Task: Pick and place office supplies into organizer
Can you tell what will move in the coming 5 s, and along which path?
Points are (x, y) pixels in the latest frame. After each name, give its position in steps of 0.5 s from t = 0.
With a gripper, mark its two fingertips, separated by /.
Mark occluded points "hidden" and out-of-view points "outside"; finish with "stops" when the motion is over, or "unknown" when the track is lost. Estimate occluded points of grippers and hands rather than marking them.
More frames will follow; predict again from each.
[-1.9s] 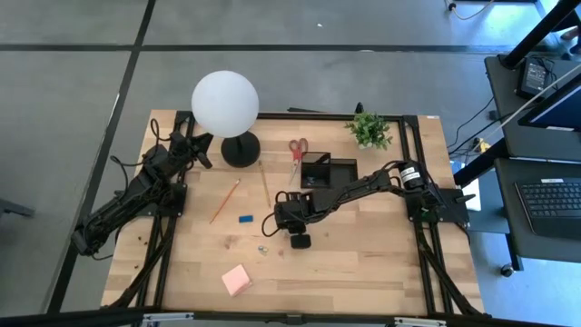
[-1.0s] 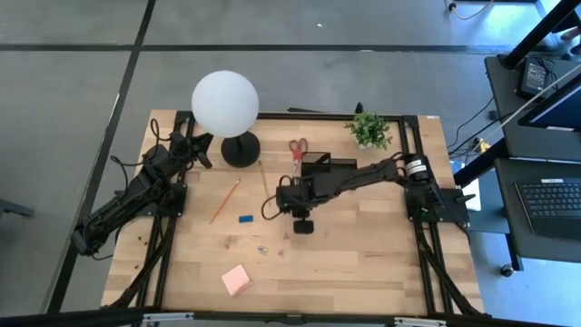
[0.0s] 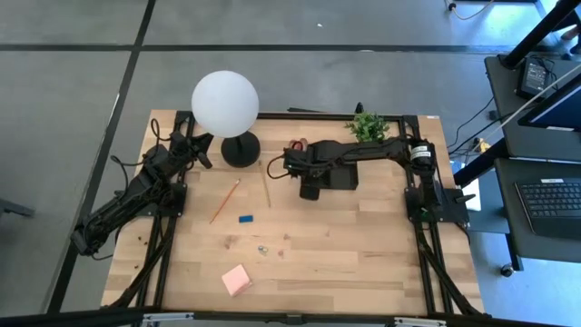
robot's right gripper: (307, 179)/(307, 176) (308, 177)/(308, 174) (307, 177)/(308, 174) (307, 179)/(308, 173) (306, 180)/(307, 174) (290, 196)/(290, 190) (286, 221)/(286, 214) (280, 229)/(282, 215) (278, 239)/(282, 226) (282, 243)/(285, 230) (283, 243)/(287, 231)

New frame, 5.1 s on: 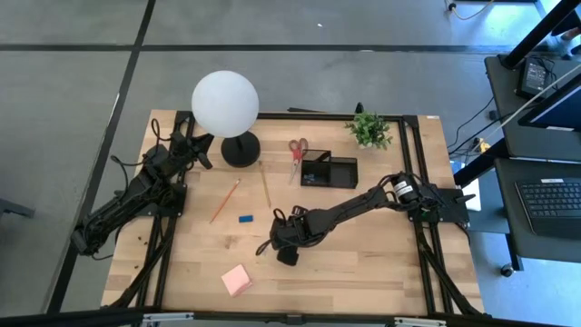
robot's right gripper: (283, 243)/(287, 231) (284, 241)/(287, 233) (285, 240)/(287, 234) (285, 239)/(286, 235) (288, 228)/(289, 225) (300, 196)/(301, 192) (306, 179)/(307, 175) stops

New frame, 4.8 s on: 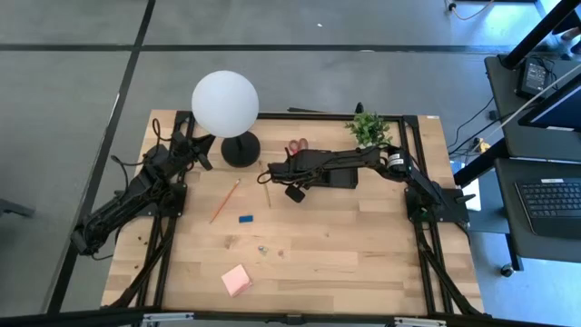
robot's right gripper: (307, 179)/(310, 176) (307, 179)/(310, 175) (306, 180)/(311, 174) (285, 190)/(288, 183) (272, 227)/(275, 219) (271, 248)/(276, 242) (269, 251)/(278, 241) (262, 253)/(275, 244) (273, 254)/(287, 248) stops

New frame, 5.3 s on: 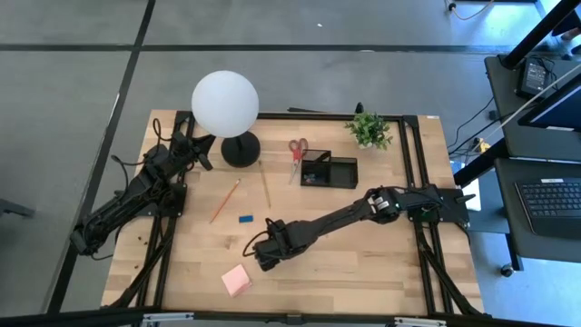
robot's right gripper: (275, 257)/(289, 250) (276, 258)/(290, 251) (276, 257)/(289, 251) (278, 258)/(292, 251) (282, 256)/(291, 251) (283, 256)/(291, 252) (284, 256)/(292, 252) stops

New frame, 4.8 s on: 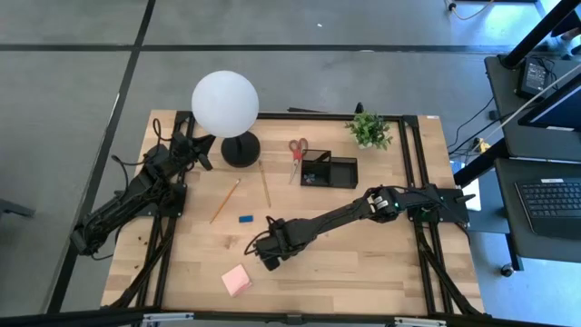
robot's right gripper: (287, 255)/(290, 253) (284, 256)/(289, 251) (285, 250)/(285, 239) (289, 251)/(282, 243) (290, 257)/(282, 250) (292, 258)/(283, 251) (296, 257)/(287, 250) (293, 256)/(287, 252) (290, 255)/(288, 253) (280, 239)/(279, 236) (296, 200)/(298, 197)

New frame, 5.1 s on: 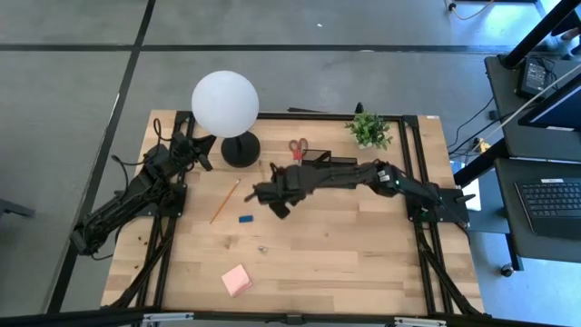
robot's right gripper: (296, 194)/(299, 191) (301, 178)/(304, 176) (313, 180)/(315, 178) (314, 180)/(317, 177) (312, 181)/(318, 176) (287, 190)/(294, 185) (291, 214)/(298, 209) (301, 204)/(306, 197) (306, 199)/(308, 190) (338, 197)/(339, 188) (350, 195)/(350, 187)

